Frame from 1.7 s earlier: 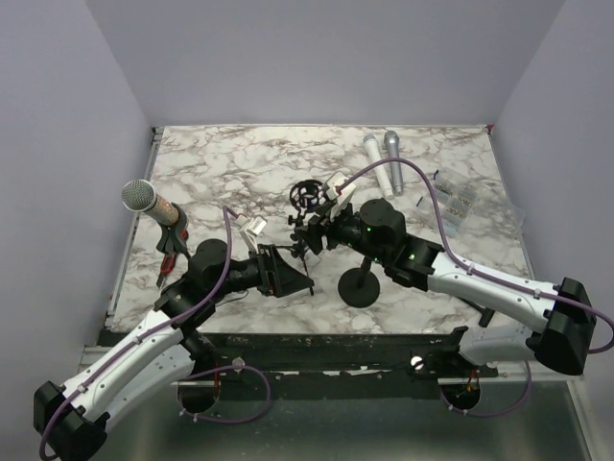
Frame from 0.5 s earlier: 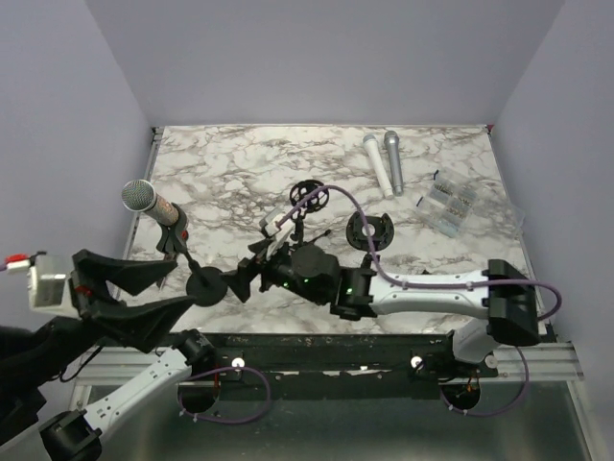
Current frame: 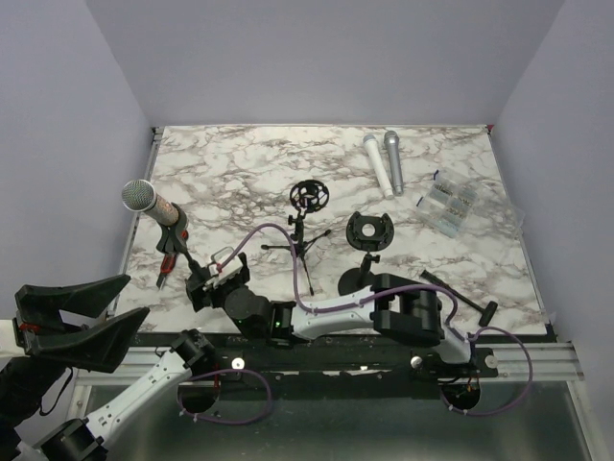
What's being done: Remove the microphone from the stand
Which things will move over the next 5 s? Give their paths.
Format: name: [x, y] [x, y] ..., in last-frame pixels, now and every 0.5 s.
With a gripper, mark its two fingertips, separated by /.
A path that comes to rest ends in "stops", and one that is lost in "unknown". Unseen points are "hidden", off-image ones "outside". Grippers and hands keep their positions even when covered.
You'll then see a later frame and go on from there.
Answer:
glitter microphone: [153, 205] [153, 205] [161, 206] [178, 210] [184, 213] [176, 199] [179, 206] [185, 208] [182, 206] stops
black round-base clip stand: [192, 261] [192, 261] [196, 263] [208, 265] stops
robot's left gripper: [129, 277]/[144, 306] [136, 278]/[152, 306] [135, 273]/[153, 299] [149, 269]/[167, 291] [150, 246]/[180, 259] [163, 221]/[207, 232] [160, 208]/[206, 217] [170, 197]/[206, 204] [177, 196]/[200, 200] [175, 195]/[202, 199] [180, 191]/[197, 193]
robot's right gripper: [186, 280]/[218, 260] [185, 271]/[207, 259] [192, 265]/[198, 261] [210, 268]/[214, 261] [211, 278]/[212, 270] [219, 292]/[226, 263] [215, 285]/[232, 255] [215, 279]/[239, 251] [206, 269]/[233, 240] [196, 263]/[225, 233] [195, 260]/[224, 230]

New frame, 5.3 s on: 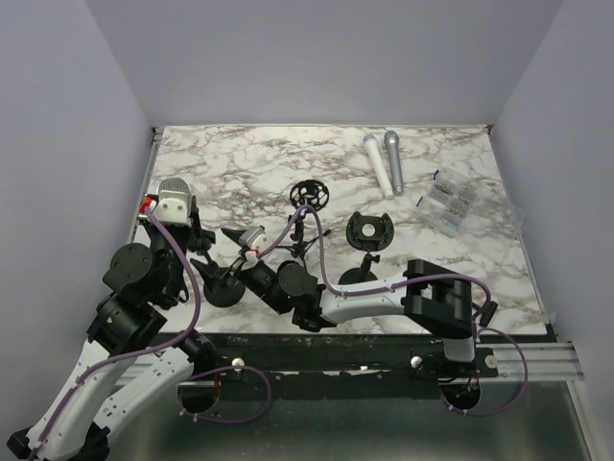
glitter microphone: [178, 205] [176, 206] [175, 207] [120, 200] [83, 207] [84, 218] [98, 222] [112, 222] [164, 228] [225, 247] [239, 254]
robot's left gripper: [179, 192]/[195, 194] [178, 193]/[194, 195] [179, 194]/[195, 196] [135, 184]/[154, 182] [38, 184]/[60, 180] [97, 195]/[116, 195] [108, 198]/[126, 198] [117, 198]/[134, 199] [171, 206]/[185, 208] [239, 233]/[247, 237] [260, 245]/[265, 248]
robot's right gripper: [190, 260]/[218, 231] [187, 250]/[209, 229] [194, 243]/[202, 236] [188, 252]/[198, 240] [187, 253]/[200, 239] [195, 262]/[208, 246] [200, 274]/[212, 257] [199, 281]/[219, 255] [226, 286]/[251, 252] [259, 296]/[280, 263] [259, 304]/[268, 288]

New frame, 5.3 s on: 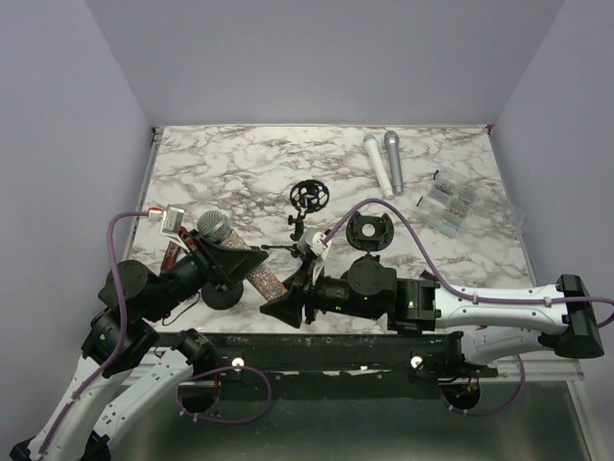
glitter microphone: [243, 257] [257, 239] [306, 177] [363, 94] [361, 117] [354, 165] [360, 166] [356, 167] [351, 168] stops
robot's left gripper: [261, 247]/[266, 250] [238, 245]/[255, 255] [202, 250]/[223, 257] [203, 251]/[225, 257] [204, 252]/[225, 258] [208, 254]/[230, 259] [213, 254]/[235, 260] [215, 255]/[236, 260] [217, 257]/[237, 262] [216, 258]/[236, 263] [200, 240]/[222, 250]
robot's right gripper: [262, 304]/[269, 290] [267, 295]/[274, 281] [306, 230]/[320, 220] [351, 143]/[368, 141] [365, 149]/[377, 149] [353, 191]/[363, 191] [358, 192]/[369, 193] [350, 187]/[372, 188] [346, 182]/[369, 184] [361, 159]/[389, 162] [425, 158]/[459, 162]

